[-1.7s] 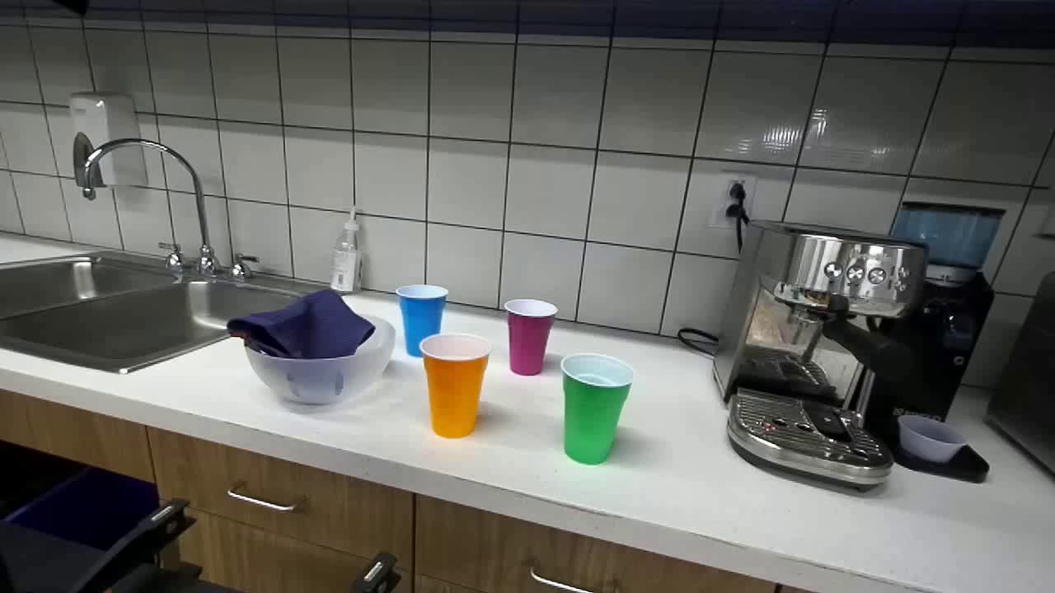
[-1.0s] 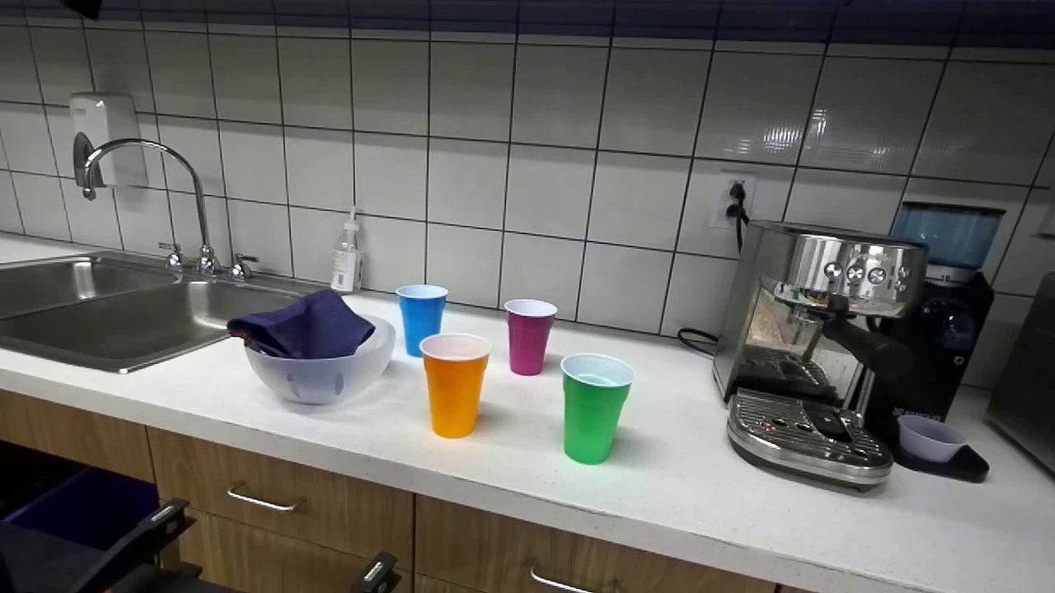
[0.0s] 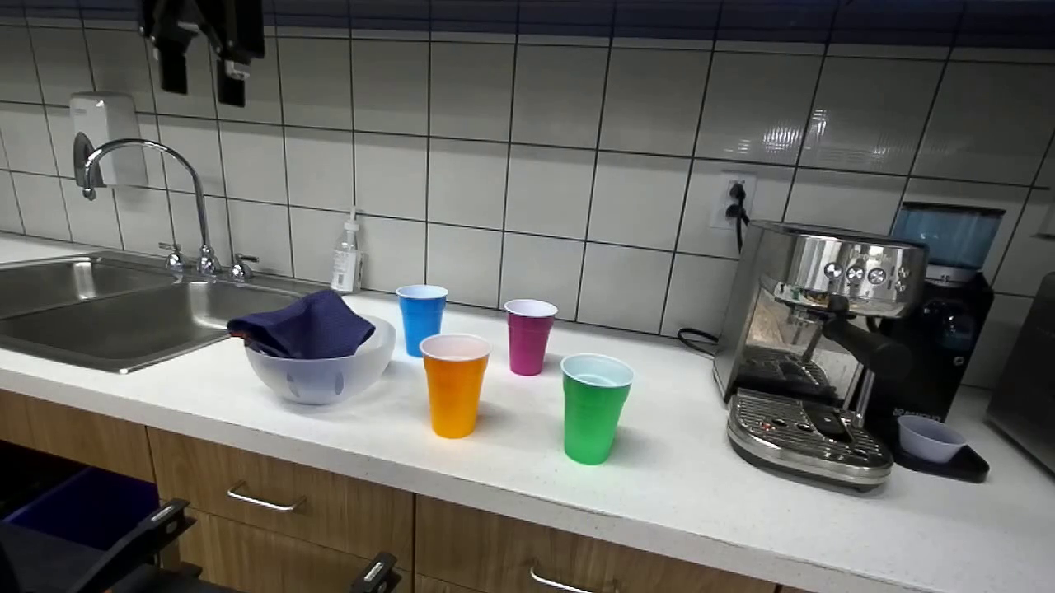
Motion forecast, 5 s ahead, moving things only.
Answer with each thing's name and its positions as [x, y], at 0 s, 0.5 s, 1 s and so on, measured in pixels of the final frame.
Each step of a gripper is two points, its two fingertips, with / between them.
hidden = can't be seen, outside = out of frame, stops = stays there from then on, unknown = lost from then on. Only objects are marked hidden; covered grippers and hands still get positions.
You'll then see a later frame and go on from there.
gripper: [235, 104]/[177, 92] [313, 154]/[263, 145] [373, 202]/[327, 192] [404, 226]/[363, 216] [418, 248]/[381, 237] [422, 267]/[388, 256] [431, 283]/[399, 273] [440, 293]/[410, 283] [448, 302]/[418, 292] [450, 309]/[422, 299] [440, 312]/[428, 307]

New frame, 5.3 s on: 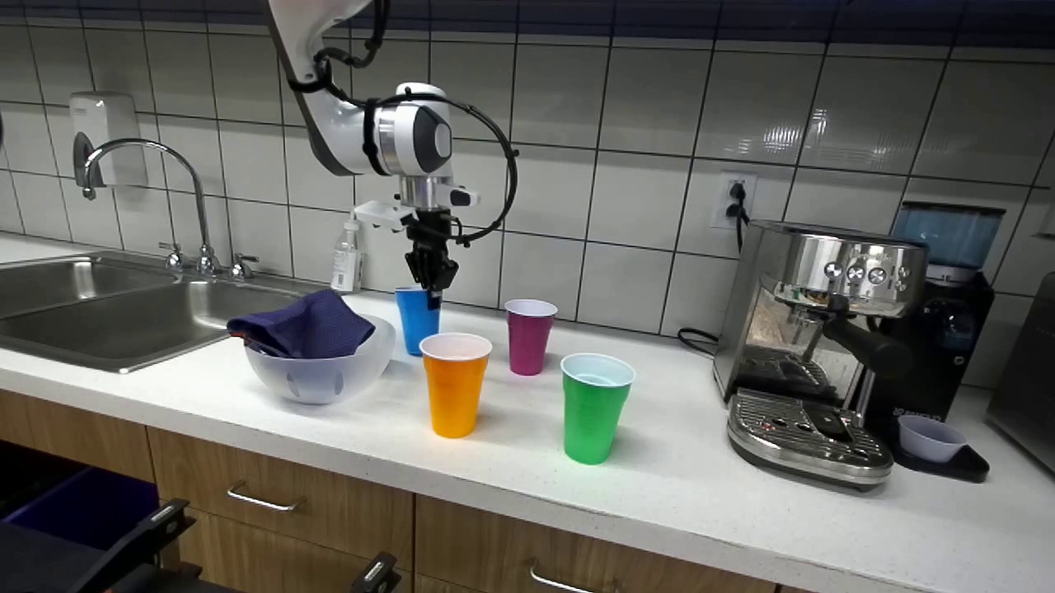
blue plastic cup: [419, 320] [419, 310] [419, 300] [419, 291] [415, 289] [412, 286] [406, 278] [404, 270] [399, 262] [409, 259] [418, 259]
gripper: [434, 310]/[432, 309] [433, 306]/[432, 305] [435, 294]/[434, 293] [432, 283]/[431, 282] [427, 278]/[426, 278] [426, 274]/[424, 274] [421, 267]/[420, 267] [417, 258]/[416, 257] [412, 248]/[411, 247] [418, 245]/[417, 244] [431, 243]/[430, 242]

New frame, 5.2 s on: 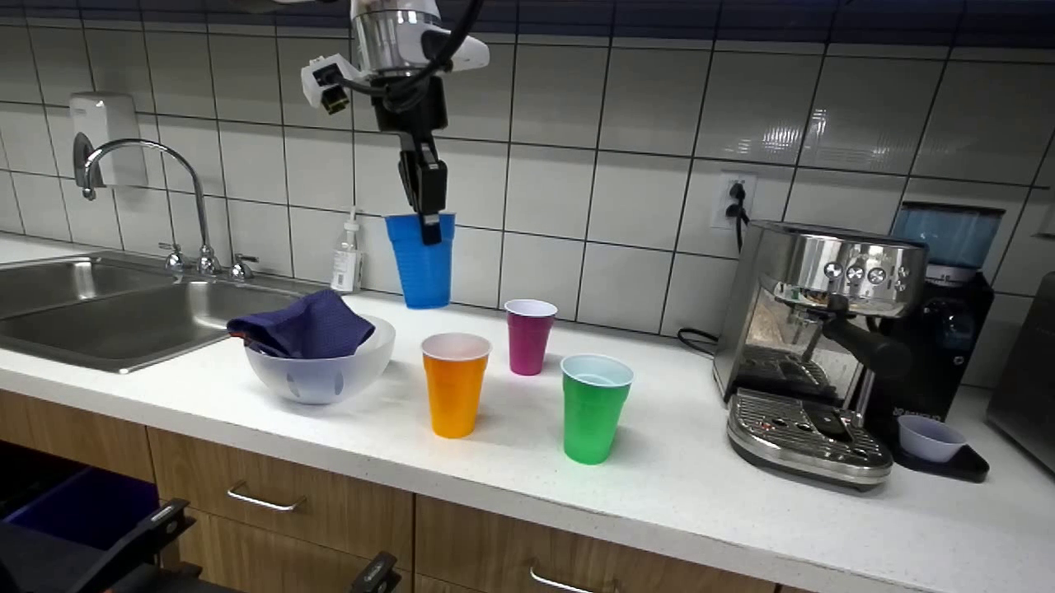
blue plastic cup: [422, 259] [431, 275] [438, 287] [441, 297] [448, 305] [457, 310] [461, 315] [463, 319] [461, 322] [456, 331] [453, 346]
gripper: [433, 243]/[432, 243] [440, 259]/[439, 258] [447, 271]/[446, 271] [447, 283]/[446, 282] [453, 289]/[453, 289] [461, 292]/[461, 292] [465, 298]/[465, 297] [467, 301]/[467, 300] [464, 304]/[464, 304] [457, 314]/[457, 314] [452, 320]/[452, 319]

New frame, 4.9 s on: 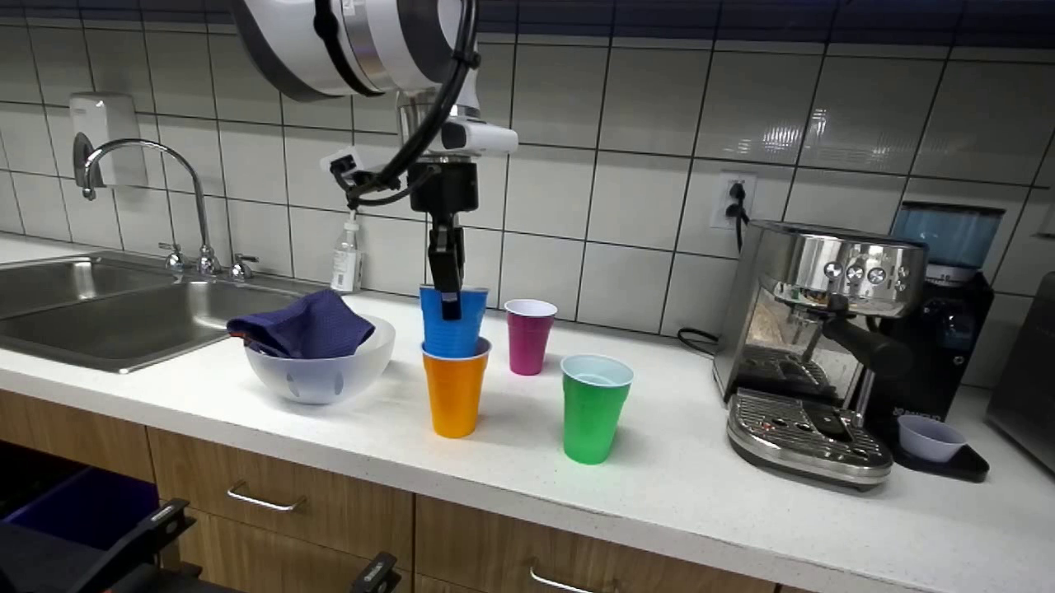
blue plastic cup: [452, 336] [456, 373] stops
gripper: [453, 319]/[453, 319] [450, 323]/[452, 315] [448, 318]/[453, 300] [459, 305]/[462, 287] [495, 298]/[493, 281] [530, 303]/[523, 286] [541, 306]/[531, 290] [540, 312]/[530, 296] [543, 321]/[532, 305] [538, 332]/[527, 315] [536, 340]/[531, 330]

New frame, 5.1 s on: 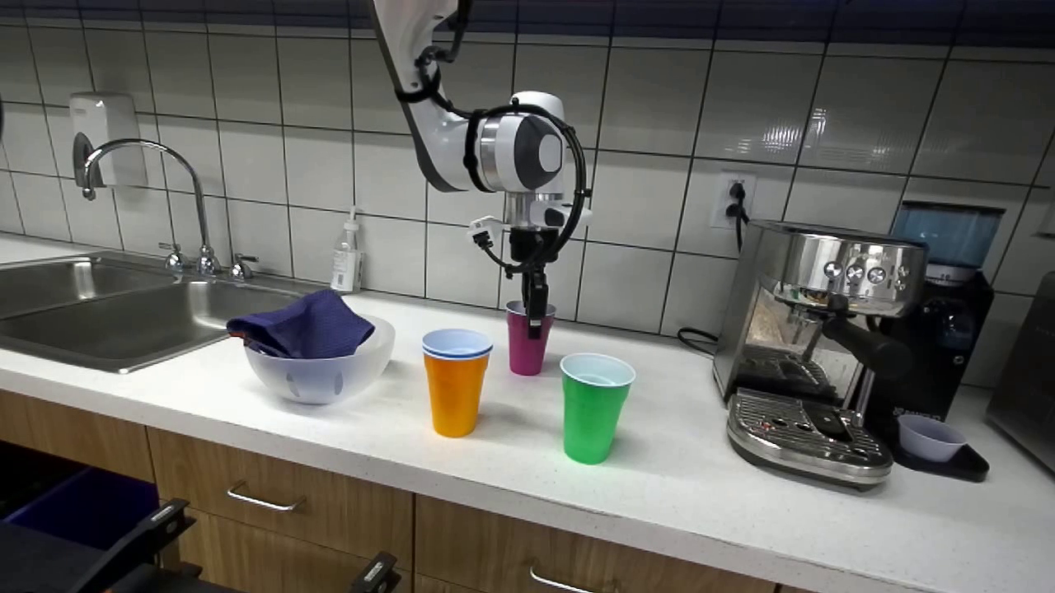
magenta plastic cup: [529, 336] [529, 336] [527, 333] [522, 310] [516, 292] [505, 279] [494, 266] [485, 254] [475, 247] [466, 244] [460, 255]
gripper: [535, 340]/[531, 331] [534, 333]/[534, 332] [534, 327]/[534, 326] [530, 306]/[530, 305] [525, 287]/[524, 286] [514, 273]/[514, 272] [502, 261]/[501, 260] [493, 247]/[492, 247] [480, 238]/[479, 237] [472, 233]/[471, 232] [463, 239]/[462, 238]

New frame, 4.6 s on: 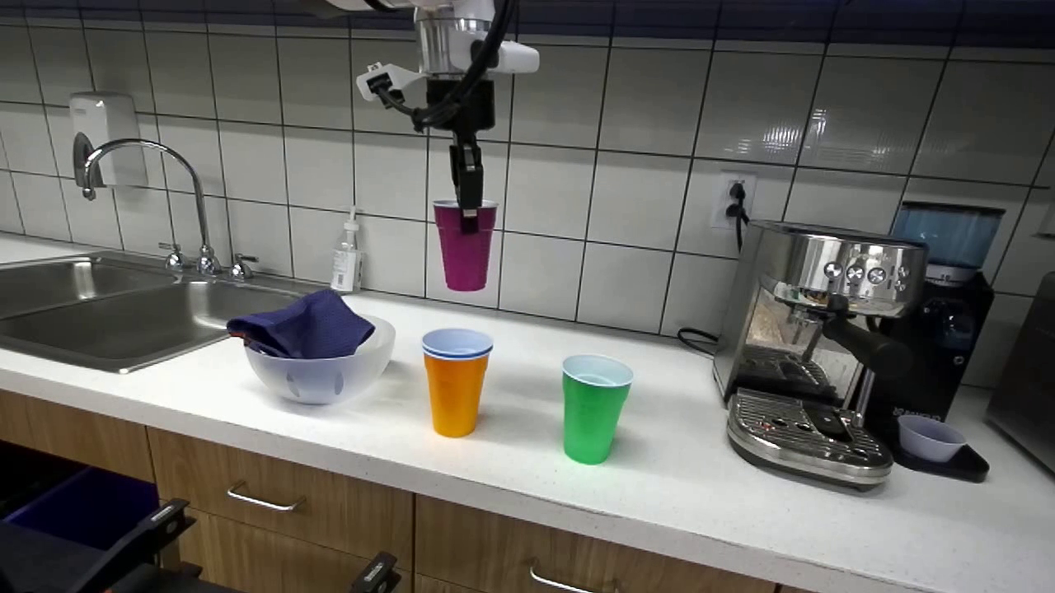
magenta plastic cup: [465, 244] [459, 258] [454, 271] [453, 280] [455, 287] [455, 292] [455, 298] [457, 306] [461, 312] [465, 319] [460, 341]
gripper: [471, 234]/[471, 233] [460, 240]/[460, 240] [454, 258]/[454, 257] [456, 269]/[456, 268] [459, 274]/[459, 273] [459, 279]/[459, 278] [458, 287]/[458, 286] [460, 295]/[460, 294] [465, 299]/[464, 298] [470, 304]/[469, 303] [471, 306]/[471, 305]

